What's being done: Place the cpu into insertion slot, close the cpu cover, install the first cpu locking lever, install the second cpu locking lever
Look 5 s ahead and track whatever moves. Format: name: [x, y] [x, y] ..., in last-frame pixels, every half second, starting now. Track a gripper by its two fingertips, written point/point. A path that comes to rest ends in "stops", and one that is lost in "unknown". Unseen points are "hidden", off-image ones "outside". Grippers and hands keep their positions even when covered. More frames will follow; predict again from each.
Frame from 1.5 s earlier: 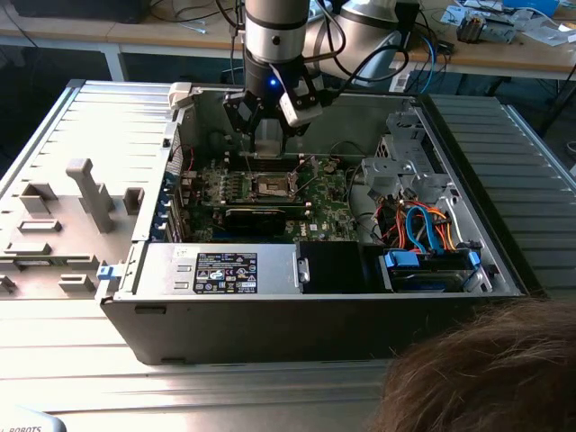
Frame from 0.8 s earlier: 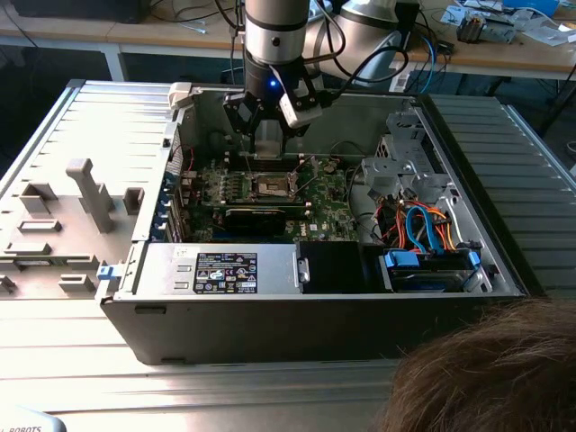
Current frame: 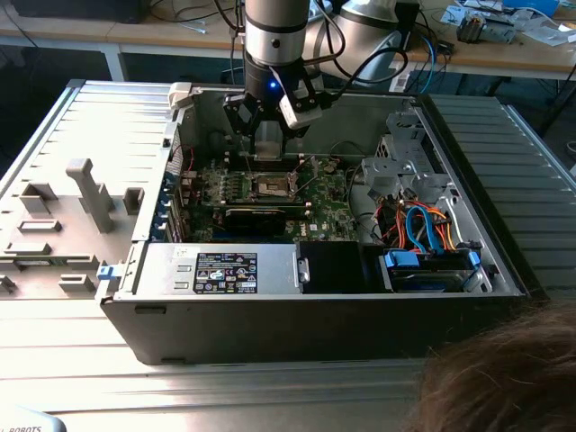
silver CPU chip: [268, 150] [268, 152] [268, 153] [267, 155] [267, 156] [267, 158] [267, 159] stops
gripper: [281, 153]/[255, 151] [281, 154]/[255, 152] [281, 155]/[255, 154] [281, 157]/[255, 156] [281, 158]/[255, 157] [281, 160]/[255, 159] [280, 161]/[255, 160] stops

